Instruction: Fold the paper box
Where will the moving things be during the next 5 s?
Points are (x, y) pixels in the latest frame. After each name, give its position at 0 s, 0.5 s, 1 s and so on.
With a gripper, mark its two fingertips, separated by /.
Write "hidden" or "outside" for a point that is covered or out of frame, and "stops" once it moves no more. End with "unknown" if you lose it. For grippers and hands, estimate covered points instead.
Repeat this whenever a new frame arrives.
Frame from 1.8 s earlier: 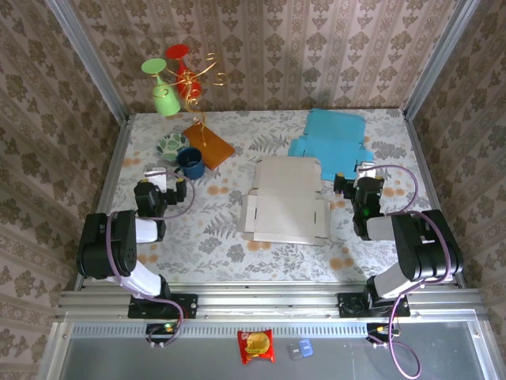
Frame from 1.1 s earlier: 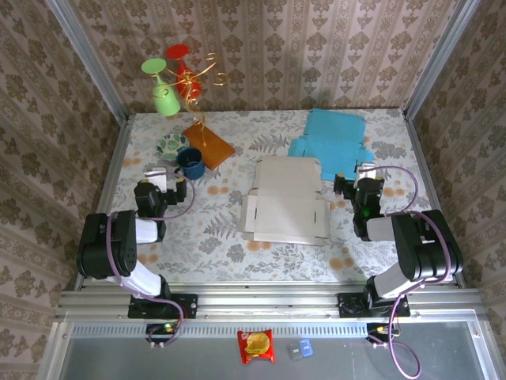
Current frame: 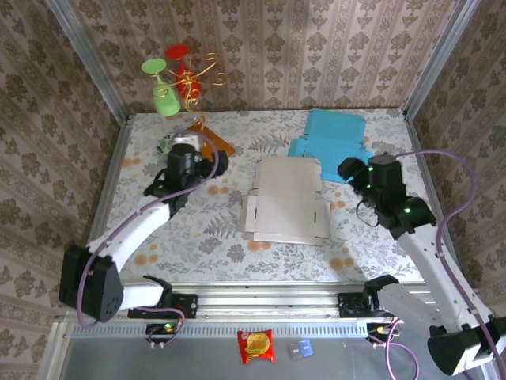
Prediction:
white cardboard box: (286, 202) (286, 202) (287, 200) (288, 197) (292, 189) (293, 190) (287, 185) (282, 180) (278, 176) (281, 160) (283, 155)
blue flat cardboard box: (332, 147) (332, 147) (332, 147) (332, 147) (333, 145) (333, 145) (333, 145) (333, 145) (333, 145) (335, 148) (341, 157)
robot's left gripper: (198, 159)/(221, 154) (234, 182)/(248, 180) (242, 191)/(253, 189) (240, 203)/(251, 201) (250, 212)/(260, 210) (252, 212)/(261, 210) (253, 214)/(261, 212) (255, 213)/(262, 211) (255, 212)/(262, 210) (247, 181)/(260, 183) (235, 160)/(253, 178)
robot's right gripper: (346, 165)/(364, 183) (302, 224)/(313, 242) (291, 231)/(299, 251) (296, 216)/(303, 235) (312, 207)/(317, 226) (304, 215)/(308, 230) (304, 210)/(306, 219) (302, 207)/(303, 212) (300, 203)/(300, 204) (298, 168)/(298, 168) (293, 130)/(293, 130)

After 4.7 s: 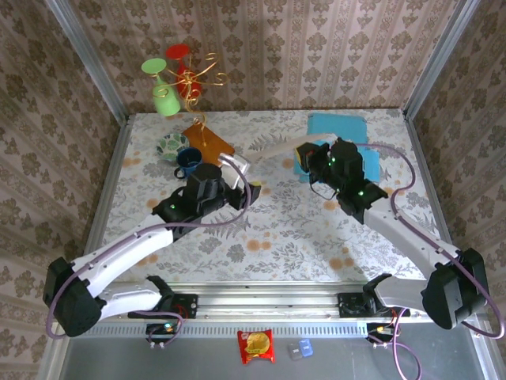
white cardboard box: (283, 150) (284, 159) (285, 168) (283, 168) (278, 170) (278, 171) (278, 170) (279, 170) (279, 169) (278, 169) (272, 176)
blue flat cardboard box: (337, 150) (344, 163) (350, 174) stops
robot's left gripper: (241, 172)/(258, 183) (233, 153)/(252, 171) (242, 153)/(257, 168) (252, 163)/(252, 164) (254, 166)/(255, 167) (254, 167)/(255, 167) (254, 167)/(255, 168) (254, 167)/(255, 167) (254, 166)/(254, 167) (251, 162)/(257, 170) (210, 149)/(228, 160)
robot's right gripper: (296, 148)/(297, 149) (292, 132)/(292, 133) (291, 136)/(291, 137) (289, 136)/(290, 137) (283, 135)/(284, 143) (283, 143)/(284, 146) (285, 143)/(286, 145) (285, 142)/(286, 145) (287, 140)/(288, 144) (287, 142)/(288, 142) (283, 150)/(283, 150)

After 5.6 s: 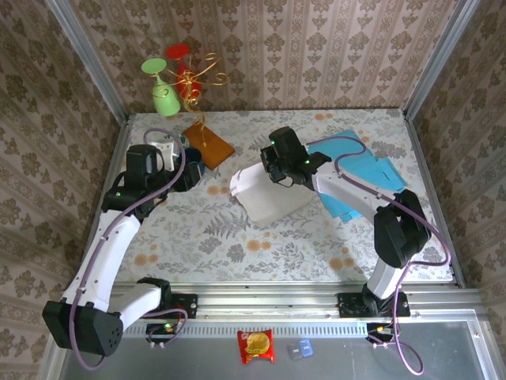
robot's left gripper: (188, 172)/(198, 171) (196, 188)/(205, 187) (202, 198)/(209, 198) (199, 200)/(206, 200) (212, 203)/(217, 204) (224, 198)/(229, 200) (229, 199)/(235, 201) (233, 198)/(239, 201) (233, 196)/(238, 199) (234, 195)/(240, 197) (236, 193)/(242, 195)
robot's right gripper: (264, 159)/(264, 159) (262, 164)/(262, 165) (253, 159)/(253, 160) (251, 166)/(251, 166) (250, 168)/(250, 169) (250, 168)/(250, 168) (249, 168)/(250, 168) (248, 167)/(248, 167) (249, 168)/(249, 168) (253, 170)/(253, 170) (254, 169)/(254, 170)

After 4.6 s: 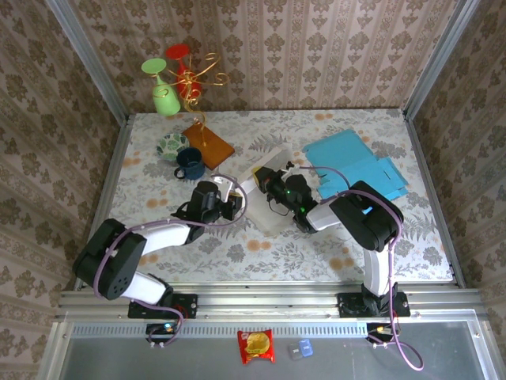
white cardboard box: (270, 192) (271, 192) (271, 193) (271, 197) (271, 198) (272, 192) (273, 177) (272, 172) (271, 167) stops
robot's left gripper: (235, 195)/(240, 197) (236, 192)/(242, 193) (236, 189)/(242, 190) (239, 184)/(241, 184) (240, 183)/(240, 183) (240, 176)/(240, 176) (238, 162)/(238, 162) (246, 162)/(246, 162) stops
robot's right gripper: (254, 170)/(254, 170) (255, 169)/(255, 170) (256, 169)/(256, 169) (257, 168)/(257, 168) (259, 167)/(259, 168) (261, 143)/(266, 157) (324, 129)/(333, 138) (319, 135)/(325, 139) (307, 139)/(312, 140) (300, 144)/(307, 143) (321, 132)/(329, 131)

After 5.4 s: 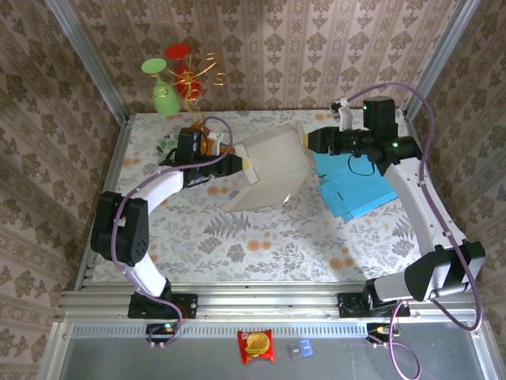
white cardboard box: (272, 167) (273, 166) (274, 167) (277, 167) (283, 163) (286, 164) (286, 168) (288, 172) (286, 176) (282, 185) (278, 193)
robot's left gripper: (247, 165)/(247, 165) (247, 165)/(247, 165) (247, 166)/(247, 166) (249, 167)/(250, 167) (253, 166)/(253, 166) (255, 166)/(256, 166) (253, 167)/(254, 167) (253, 167)/(254, 167) (252, 172)/(252, 172) (252, 195)/(252, 195) (252, 194)/(254, 193)
robot's right gripper: (306, 139)/(315, 138) (295, 141)/(304, 139) (295, 143)/(304, 140) (307, 142)/(308, 142) (316, 140)/(316, 140) (319, 138)/(319, 138) (314, 141)/(323, 138) (314, 155)/(325, 152) (313, 156)/(314, 156) (305, 176)/(306, 176) (305, 176)/(305, 175)

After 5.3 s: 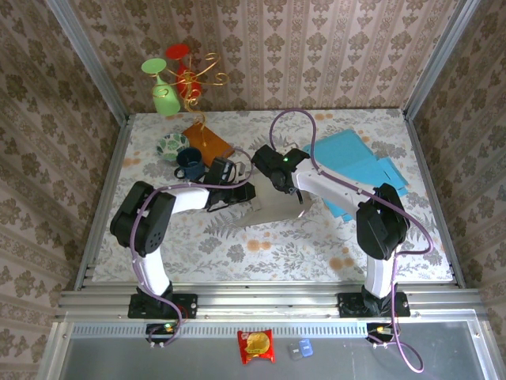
white cardboard box: (275, 198) (273, 201) (271, 203) (272, 203) (272, 203) (269, 205) (269, 205) (270, 207) (270, 207) (273, 205) (275, 203)
robot's left gripper: (252, 194)/(255, 193) (252, 194)/(253, 194) (247, 195)/(248, 194) (245, 196)/(250, 195) (247, 195)/(249, 195) (245, 196)/(246, 196) (244, 196)/(245, 196) (236, 194)/(246, 191) (241, 193)/(247, 191) (240, 194)/(248, 192) (226, 175)/(235, 172)
robot's right gripper: (304, 176)/(305, 175) (304, 176)/(304, 176) (300, 178)/(301, 177) (300, 178)/(300, 178) (300, 178)/(300, 178) (298, 178)/(299, 178) (297, 179)/(298, 178) (298, 179)/(299, 179) (299, 179)/(299, 178) (301, 180)/(302, 179) (313, 187)/(314, 187)

